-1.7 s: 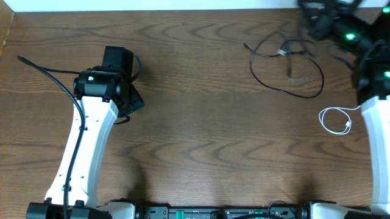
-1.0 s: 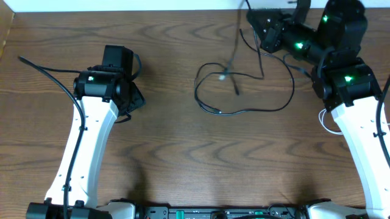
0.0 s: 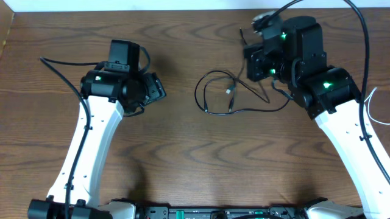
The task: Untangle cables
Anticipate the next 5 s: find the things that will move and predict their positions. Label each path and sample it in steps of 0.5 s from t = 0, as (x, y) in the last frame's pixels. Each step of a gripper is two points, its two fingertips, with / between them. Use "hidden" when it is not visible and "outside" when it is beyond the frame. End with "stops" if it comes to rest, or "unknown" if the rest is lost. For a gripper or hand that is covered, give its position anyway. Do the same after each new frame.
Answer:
black cable with white tag: (241, 86) (274, 65) (261, 56) (277, 63) (274, 63) (291, 67) (353, 82) (367, 91) (366, 105) (363, 100) (363, 100)
plain black cable: (244, 83) (268, 78) (277, 77) (275, 80) stops
white cable: (355, 116) (355, 116) (355, 116) (355, 116) (355, 116) (355, 116) (355, 116) (357, 116) (363, 120) stops
robot's right gripper: (248, 51)/(248, 51) (321, 18)/(321, 18) (262, 15)/(262, 15) (308, 19)/(308, 19) (283, 21)/(283, 21) (322, 6)/(322, 6) outside outside outside (383, 62)/outside (304, 58)/(325, 63)

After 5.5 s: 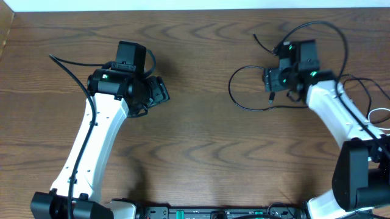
plain black cable: (275, 81) (275, 81) (275, 81) (275, 81) (289, 73) (320, 65) (323, 71) (306, 73) stops
robot's right gripper: (264, 77)/(284, 74) (265, 80)/(281, 78) (265, 85)/(279, 84) (273, 85)/(273, 85) (287, 80)/(287, 80) outside outside (362, 91)/(373, 106) (306, 97)/(323, 104) (313, 101)/(328, 112) (315, 101)/(326, 113)

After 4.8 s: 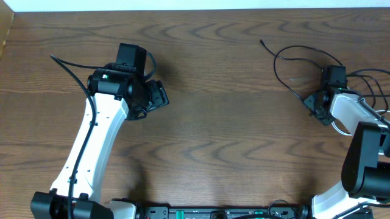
robot's right gripper: (313, 104)/(325, 116) (316, 98)/(326, 109) (313, 93)/(324, 105) (317, 97)/(327, 108) (322, 105)/(324, 108) (323, 108)/(323, 108) (346, 68)/(346, 68) (330, 77)/(342, 84) (317, 97)/(329, 103) (319, 99)/(331, 105) (320, 100)/(325, 102)

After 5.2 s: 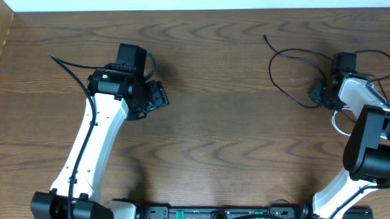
robot's right gripper: (319, 99)/(324, 101) (313, 101)/(315, 101) (313, 102)/(313, 102) (384, 78)/(384, 78) (360, 73)/(372, 81) (331, 80)/(344, 84) (326, 83)/(338, 87) (329, 80)/(341, 85) (331, 70)/(344, 74) (324, 79)/(337, 83) (328, 86)/(332, 87)

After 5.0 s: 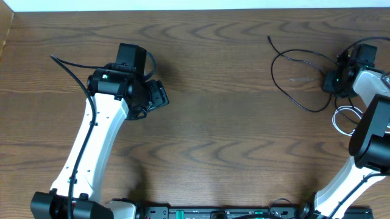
plain black cable: (303, 74) (301, 71) (353, 72) stops
robot's left gripper: (142, 109)/(163, 100) (142, 109)/(163, 100) (142, 109)/(163, 100) (142, 106)/(164, 97) (140, 104)/(163, 101) (129, 130)/(153, 129) (123, 130)/(148, 127) (112, 133)/(146, 129) stops
robot's right gripper: (328, 86)/(332, 87) (329, 92)/(329, 92) outside (355, 65)/(369, 75) (281, 88)/(310, 87) (285, 106)/(317, 107) (293, 112)/(328, 113) (299, 114)/(336, 115) (299, 118)/(335, 119) (304, 111)/(343, 111) (300, 113)/(339, 111)

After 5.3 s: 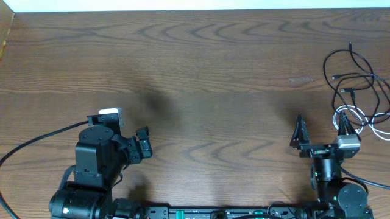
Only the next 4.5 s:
robot's left gripper: (112, 133)/(146, 129) (112, 133)/(146, 129) (112, 133)/(146, 129) (112, 133)/(146, 129) (112, 133)/(146, 129) (108, 139)/(143, 135) (102, 136)/(136, 130) (110, 123)/(141, 120) (108, 119)/(141, 117) (109, 119)/(142, 118)
robot's right gripper: (300, 115)/(339, 113) (294, 117)/(332, 114) (287, 124)/(323, 120) stops

